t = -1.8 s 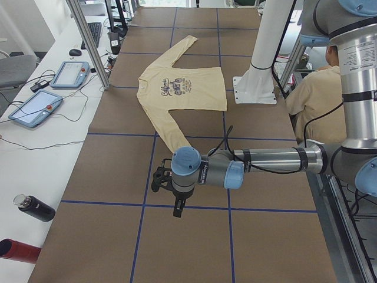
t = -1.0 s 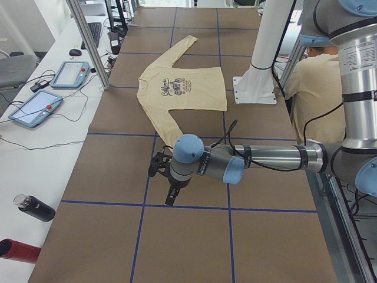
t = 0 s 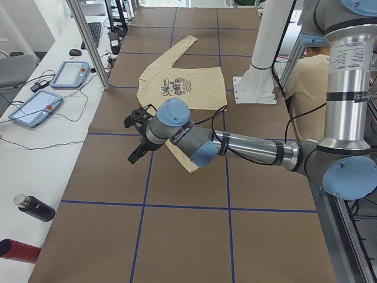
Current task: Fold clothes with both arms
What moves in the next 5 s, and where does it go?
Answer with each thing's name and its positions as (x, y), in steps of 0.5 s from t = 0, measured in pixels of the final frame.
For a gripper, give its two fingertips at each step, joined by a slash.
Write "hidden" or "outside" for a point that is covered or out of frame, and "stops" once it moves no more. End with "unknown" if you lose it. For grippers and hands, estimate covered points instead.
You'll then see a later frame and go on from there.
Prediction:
robot's right gripper: (179, 1)/outside (178, 11)/(175, 6) (179, 29)/(178, 24) (182, 31)/(182, 27) (187, 35)/(186, 30) (188, 37)/(187, 33) (189, 37)/(188, 34) (189, 37)/(188, 35) (188, 36)/(188, 36) (186, 34)/(186, 34) (176, 30)/(176, 30)

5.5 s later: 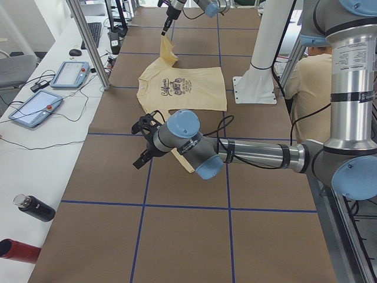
robot's left gripper: (137, 164)/(152, 149) (137, 164)/(152, 149) (137, 164)/(152, 149) (138, 165)/(153, 150) (142, 161)/(157, 148) (154, 160)/(167, 147) (167, 158)/(178, 146) (174, 160)/(184, 148) (183, 164)/(192, 153) (191, 166)/(200, 156) (194, 165)/(202, 157)
robot's right gripper: (163, 36)/(163, 36) (155, 54)/(155, 54) (152, 77)/(152, 77) (149, 81)/(153, 75) (147, 71)/(152, 63) (164, 49)/(165, 41) (179, 32)/(178, 25) (187, 25)/(184, 19) stops

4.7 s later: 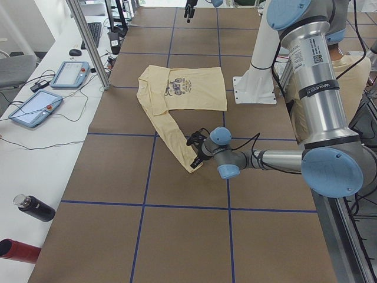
yellow long-sleeve shirt: (178, 99) (178, 99) (178, 99) (178, 99) (177, 97) (177, 94) (178, 92) stops
robot's left gripper: (192, 166)/(201, 157) (195, 165)/(203, 157) (199, 162)/(201, 160) (197, 160)/(197, 160) (183, 150)/(183, 149) (163, 104)/(163, 103) (155, 68)/(155, 67) (155, 56)/(155, 56) (163, 55)/(163, 54) (163, 53)/(165, 47) (169, 73)/(174, 64)
robot's right gripper: (188, 23)/(185, 18) (188, 23)/(185, 18) (188, 23)/(185, 18) (188, 23)/(185, 18) (188, 23)/(185, 18) (188, 23)/(185, 18) (188, 23)/(185, 18) (188, 23)/(185, 18) (188, 23)/(185, 18) (186, 23)/(184, 19) (184, 31)/(183, 28)

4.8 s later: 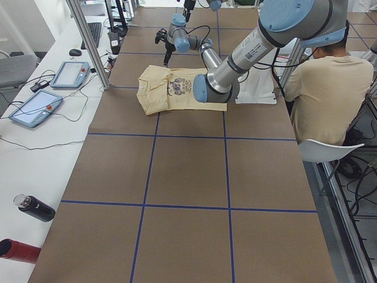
robot's left gripper: (166, 65)/(169, 56) (177, 86)/(183, 76) (198, 104)/(201, 93) (222, 113)/(222, 102) (227, 112)/(227, 104) (225, 111)/(225, 104) (222, 112)/(223, 106) (223, 110)/(223, 106) (222, 106)/(222, 105) stops
robot's right gripper: (184, 27)/(182, 24) (188, 40)/(187, 36) (204, 55)/(204, 49) (211, 60)/(211, 54) (212, 61)/(211, 55) (212, 61)/(211, 55) (212, 61)/(211, 55) (212, 61)/(211, 55) (214, 63)/(213, 57) (216, 67)/(216, 63) (217, 69)/(217, 66)

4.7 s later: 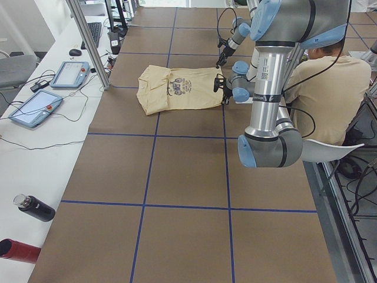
yellow long-sleeve shirt: (179, 88) (179, 88) (179, 88) (179, 88) (182, 87) (190, 85) (194, 85) (194, 89) (191, 90) (188, 90) (186, 90)
robot's left gripper: (222, 104)/(222, 103) (222, 104)/(222, 103) (222, 103)/(222, 103) (222, 103)/(222, 103) (223, 102)/(223, 102) (229, 85)/(229, 85) (239, 70)/(239, 70) (222, 83)/(222, 83) (193, 87)/(193, 87) (185, 87)/(185, 87) (176, 100)/(176, 99)
robot's right gripper: (217, 68)/(217, 65) (217, 69)/(217, 66) (217, 69)/(217, 67) (217, 69)/(217, 67) (217, 68)/(217, 68) (222, 55)/(222, 55) (232, 39)/(232, 39) (219, 50)/(219, 50) (196, 50)/(196, 50) (187, 48)/(187, 47) (175, 57)/(175, 57)

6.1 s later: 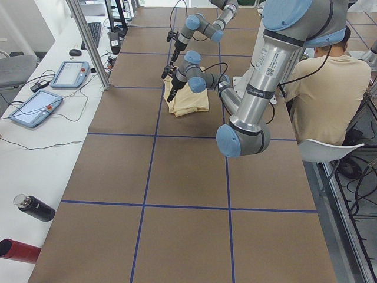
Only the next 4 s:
yellow long-sleeve shirt: (186, 91) (186, 91) (186, 91) (186, 91) (186, 91) (183, 94) (180, 98) (168, 106) (162, 111)
robot's left gripper: (169, 101)/(172, 95) (184, 104)/(187, 93) (198, 108)/(199, 98) (201, 111)/(202, 102) (205, 109)/(206, 104) (204, 108)/(204, 107) (182, 118)/(182, 118) (140, 121)/(140, 120) (123, 121)/(127, 117)
robot's right gripper: (171, 64)/(173, 59) (177, 54)/(177, 48) (176, 49)/(176, 42) (176, 48)/(176, 42) (176, 48)/(176, 42) (176, 49)/(176, 42) (176, 49)/(176, 43) (177, 50)/(176, 43) (177, 53)/(177, 47)

